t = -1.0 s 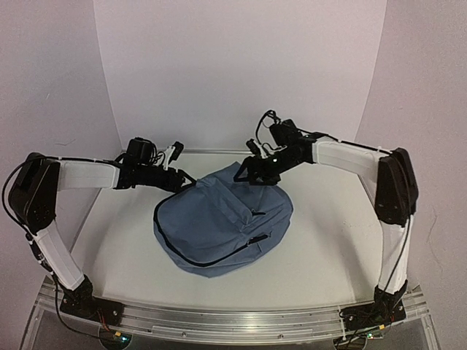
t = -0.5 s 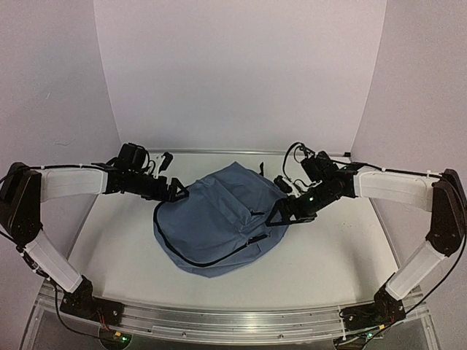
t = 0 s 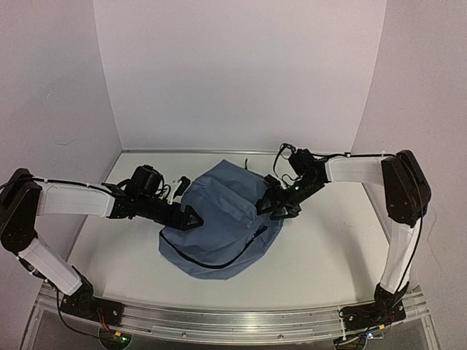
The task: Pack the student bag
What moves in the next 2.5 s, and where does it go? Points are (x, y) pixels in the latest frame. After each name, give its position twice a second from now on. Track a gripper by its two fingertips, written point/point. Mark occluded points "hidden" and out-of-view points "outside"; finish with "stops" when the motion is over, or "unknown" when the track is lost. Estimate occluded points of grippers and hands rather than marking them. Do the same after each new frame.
blue backpack: (220, 219) (226, 215) (227, 215) (235, 212) (246, 209) (250, 211)
robot's left gripper: (185, 219)/(202, 222) (190, 218)/(210, 219) (174, 201)/(197, 201) (202, 210)/(220, 209) (218, 210)/(236, 207) (199, 195)/(223, 190)
robot's right gripper: (257, 212)/(272, 218) (266, 173)/(279, 181) (270, 203)/(284, 212) (274, 189)/(285, 198) (272, 174)/(283, 183) (280, 151)/(294, 160)

